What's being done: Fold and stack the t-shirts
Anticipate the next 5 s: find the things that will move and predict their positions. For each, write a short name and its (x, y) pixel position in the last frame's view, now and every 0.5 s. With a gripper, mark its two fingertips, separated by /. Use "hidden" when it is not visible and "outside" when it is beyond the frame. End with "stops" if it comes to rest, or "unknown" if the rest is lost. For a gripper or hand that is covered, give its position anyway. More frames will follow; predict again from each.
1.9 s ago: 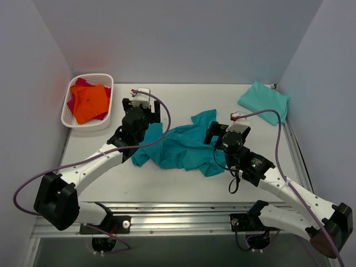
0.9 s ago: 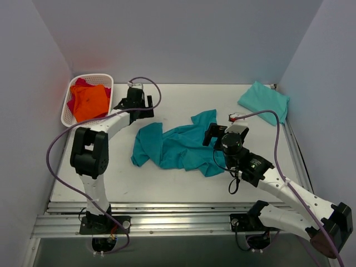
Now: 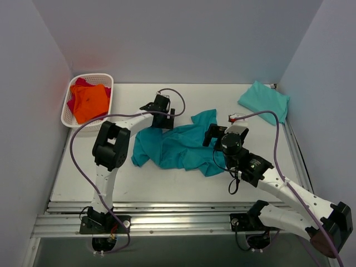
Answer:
teal t-shirt: (181, 145) (179, 141) (177, 136) (178, 134) (178, 133) (178, 133) (178, 131) (178, 130) (178, 129) (178, 129) (177, 133)
robot's left gripper: (154, 126)/(169, 127) (159, 127)/(159, 127) (141, 99)/(141, 99) (135, 100)/(135, 100) (137, 101)/(137, 101) (137, 104)/(137, 104) (137, 105)/(137, 105) (138, 105)/(138, 105) (140, 106)/(140, 106) (140, 106)/(140, 106) (138, 101)/(138, 101)
robot's right gripper: (205, 133)/(227, 135) (205, 134)/(226, 136) (199, 137)/(221, 138) (182, 156)/(202, 153) (168, 151)/(188, 148) (154, 159)/(174, 154) (158, 160)/(177, 156) (165, 150)/(183, 148) (176, 147)/(177, 147) (181, 148)/(182, 148) (186, 133)/(187, 133)

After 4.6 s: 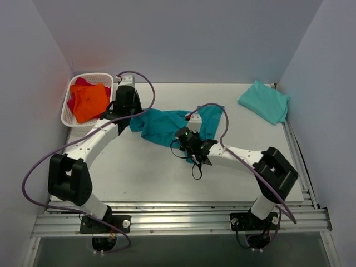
teal t-shirt: (178, 129) (177, 135) (175, 142) (174, 161) (176, 165) (176, 152) (175, 147) (175, 147) (175, 147) (175, 146) (175, 143)
robot's left gripper: (139, 106)/(139, 106) (136, 103)/(136, 103) (101, 108)/(101, 108) (70, 112)/(70, 112) (127, 108)/(127, 108) (129, 110)/(129, 110) (112, 102)/(125, 94) (111, 103)/(126, 94) (114, 117)/(129, 110) (113, 119)/(127, 111) (114, 120)/(128, 113)
robot's right gripper: (183, 142)/(185, 142) (189, 132)/(191, 132) (238, 108)/(240, 107) (271, 78)/(272, 77) (205, 92)/(206, 92) (200, 97)/(202, 97) (201, 81)/(219, 84) (203, 91)/(221, 96) (189, 99)/(199, 100) (190, 97)/(192, 97) (186, 93)/(187, 93)

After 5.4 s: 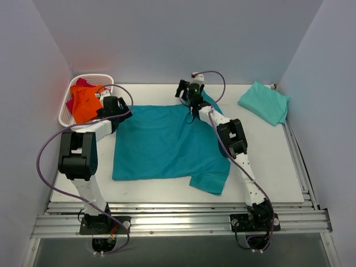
robot's left gripper: (114, 120)/(128, 112) (124, 108)/(142, 103) (131, 131)/(149, 126) (121, 166)/(138, 158) (122, 175)/(139, 168) (121, 178)/(139, 171) (122, 178)/(138, 170) (113, 187)/(126, 176) (112, 189)/(121, 180) (113, 184)/(121, 173) (112, 184)/(120, 174)
robot's right gripper: (177, 90)/(190, 92) (180, 83)/(201, 85) (192, 134)/(215, 136) (202, 159)/(222, 165) (207, 179)/(223, 187) (207, 183)/(224, 192) (209, 183)/(215, 186) (216, 181)/(217, 181) (216, 176)/(217, 177) (216, 173)/(217, 173) (218, 170)/(219, 171)

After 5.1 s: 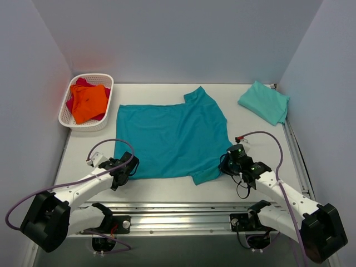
teal t-shirt: (175, 139) (175, 138) (175, 137) (175, 134) (174, 131) (173, 126) (172, 120) (170, 116) (167, 116) stops
robot's left gripper: (113, 183)/(120, 173) (116, 179)/(118, 177) (117, 171)/(117, 171) (116, 160)/(116, 160) (118, 144)/(118, 144) (117, 134)/(117, 134) (117, 128)/(117, 128) (115, 128)/(116, 127) (110, 130)/(118, 119) stops
robot's right gripper: (219, 167)/(220, 167) (221, 162)/(222, 162) (221, 160)/(222, 160) (218, 150)/(219, 151) (211, 132)/(212, 133) (205, 124)/(206, 124) (209, 116)/(210, 117) (208, 114)/(209, 115) (201, 108)/(216, 116) (175, 116)/(191, 122) (180, 121)/(195, 127)

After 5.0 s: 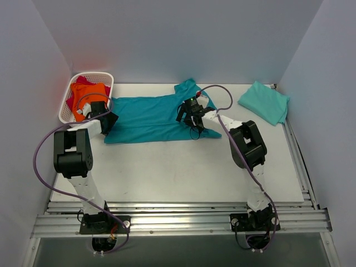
teal t-shirt: (166, 116) (164, 115) (162, 113) (158, 111) (158, 111) (158, 111) (158, 111) (165, 113) (172, 116) (178, 118) (179, 118)
robot's left gripper: (109, 130)/(116, 120) (110, 130)/(116, 120) (110, 130)/(116, 120) (110, 130)/(116, 120) (110, 129)/(116, 120) (109, 121)/(119, 109) (109, 120)/(121, 109) (111, 126)/(123, 115) (112, 126)/(124, 115) (114, 132)/(126, 119) (115, 128)/(128, 116)
robot's right gripper: (180, 121)/(195, 127) (181, 117)/(196, 124) (179, 108)/(193, 115) (173, 84)/(185, 93) (164, 79)/(174, 85) (207, 95)/(221, 105) (202, 117)/(216, 126) (199, 107)/(209, 114) (212, 118)/(213, 119) (223, 132)/(233, 139) (225, 113)/(241, 124)

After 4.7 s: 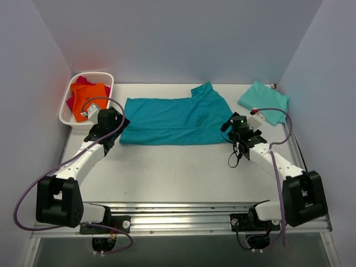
teal t-shirt: (179, 118) (179, 118) (179, 118) (179, 118) (179, 118) (179, 119) (181, 121) (181, 131) (182, 138) stops
robot's left gripper: (113, 133)/(125, 120) (119, 140)/(133, 128) (126, 158)/(140, 146) (126, 150)/(138, 138) (119, 150)/(131, 138) (123, 142)/(128, 137) (125, 143)/(125, 143) (121, 153)/(121, 153) (116, 170)/(126, 157) (117, 146)/(130, 135) (119, 115)/(134, 107)
robot's right gripper: (227, 127)/(242, 138) (224, 126)/(240, 137) (217, 145)/(233, 154) (215, 138)/(231, 147) (222, 136)/(236, 145) (230, 140)/(232, 141) (232, 142)/(233, 143) (237, 149)/(238, 150) (232, 152)/(247, 166) (229, 123)/(245, 135) (207, 93)/(224, 100)

